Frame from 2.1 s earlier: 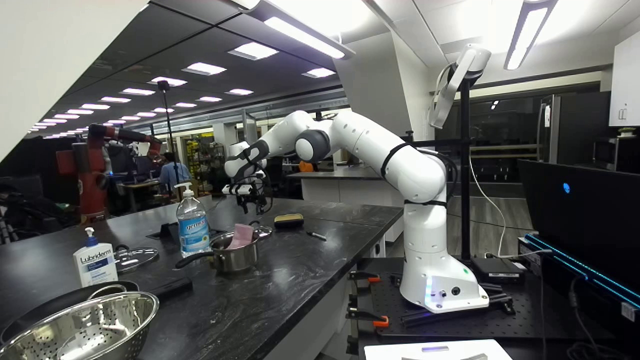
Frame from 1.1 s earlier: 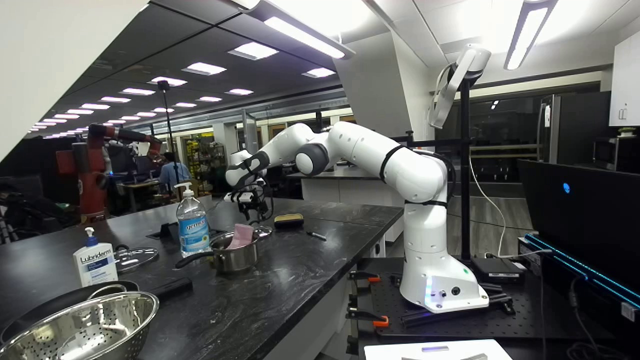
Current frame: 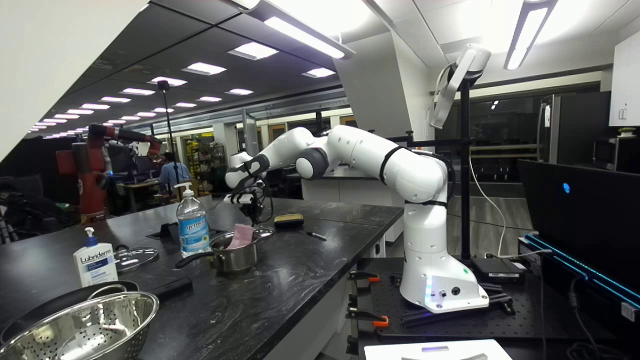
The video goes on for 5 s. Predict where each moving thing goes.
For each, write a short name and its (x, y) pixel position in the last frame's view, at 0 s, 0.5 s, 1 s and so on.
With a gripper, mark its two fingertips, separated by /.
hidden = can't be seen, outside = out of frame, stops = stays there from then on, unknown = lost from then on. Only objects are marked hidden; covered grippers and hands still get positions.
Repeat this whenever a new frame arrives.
glass pot lid with black knob: (254, 232) (254, 232) (250, 228) (248, 221) (240, 220) (234, 221) (228, 218) (224, 212) (221, 209) (217, 211) (220, 218)
gripper: (257, 223)/(255, 223) (256, 223)/(254, 223) (251, 221)/(249, 221) (248, 212)/(245, 213) (241, 210)/(238, 210) (234, 212)/(231, 212) (229, 208)/(226, 208) (222, 200)/(219, 201) (219, 198)/(216, 199) (215, 198)/(212, 199) (217, 206)/(214, 207)

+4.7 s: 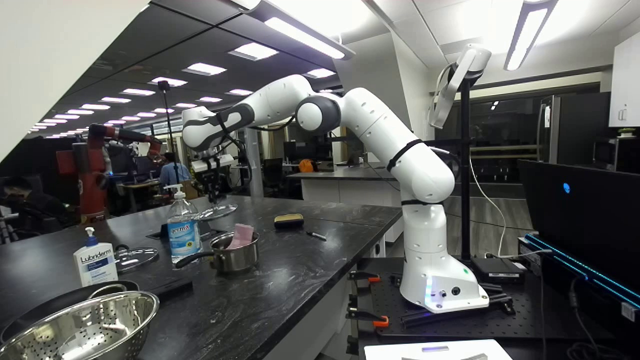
glass pot lid with black knob: (216, 212) (223, 220) (228, 222) (233, 225) (236, 233) stops
gripper: (214, 200)/(211, 201) (220, 208)/(217, 209) (229, 204)/(225, 206) (232, 213)/(229, 214) (236, 219)/(233, 221) (237, 223)/(234, 225) (234, 227)/(231, 228) (238, 232)/(229, 238) (240, 231)/(222, 242) (237, 222)/(217, 232) (228, 203)/(207, 210)

